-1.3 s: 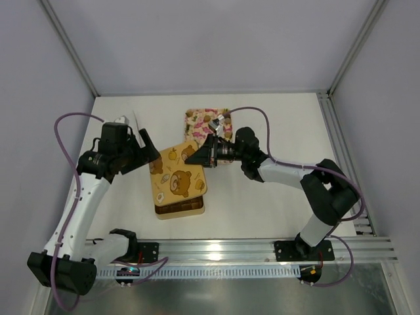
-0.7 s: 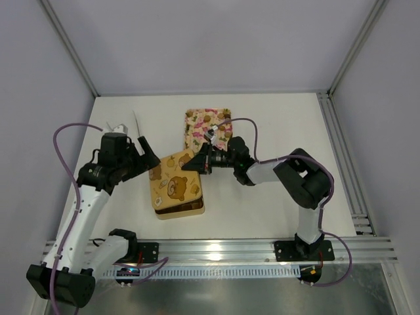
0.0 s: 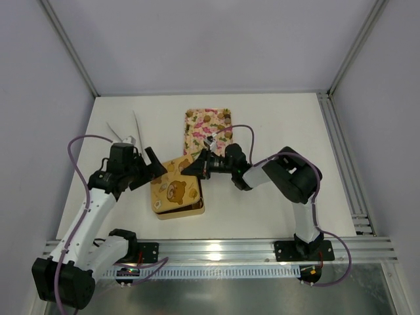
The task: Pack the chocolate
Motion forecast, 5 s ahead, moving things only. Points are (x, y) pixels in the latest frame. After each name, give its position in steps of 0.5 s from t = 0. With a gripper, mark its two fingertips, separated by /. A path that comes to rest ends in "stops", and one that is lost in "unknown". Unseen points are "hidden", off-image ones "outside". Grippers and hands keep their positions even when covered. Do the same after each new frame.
yellow bear-print tin lid: (175, 184) (177, 186) (179, 188) (180, 188) (180, 190) (180, 190) (180, 190) (181, 190) (182, 190) (182, 190) (186, 189)
robot's left gripper: (147, 181)/(166, 171) (149, 183)/(167, 173) (149, 185)/(168, 175) (151, 188)/(170, 179) (151, 189)/(170, 179) (152, 190)/(170, 180) (153, 190)/(171, 181) (155, 192)/(174, 183) (157, 190)/(176, 182) (157, 192)/(175, 182) (161, 191)/(177, 181)
robot's right gripper: (181, 174)/(181, 174) (182, 176)/(183, 177) (185, 177)/(185, 178) (189, 177)/(190, 179) (195, 177)/(196, 180) (200, 175)/(201, 179) (202, 174)/(203, 179) (205, 176)/(207, 180) (201, 181)/(206, 184) stops

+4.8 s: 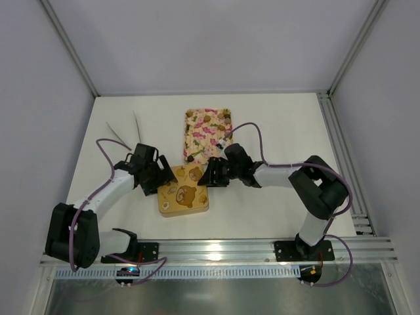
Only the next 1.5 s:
yellow bear-print tin lid: (183, 189) (191, 188) stops
gold chocolate tin base: (184, 191) (192, 190) stops
robot's left gripper: (159, 192)/(176, 181) (169, 189)/(185, 180) (164, 187)/(184, 179) (148, 155)/(171, 149)
robot's right gripper: (199, 185)/(206, 186) (207, 185)/(214, 186) (213, 188)/(223, 189) (227, 153)/(241, 153)

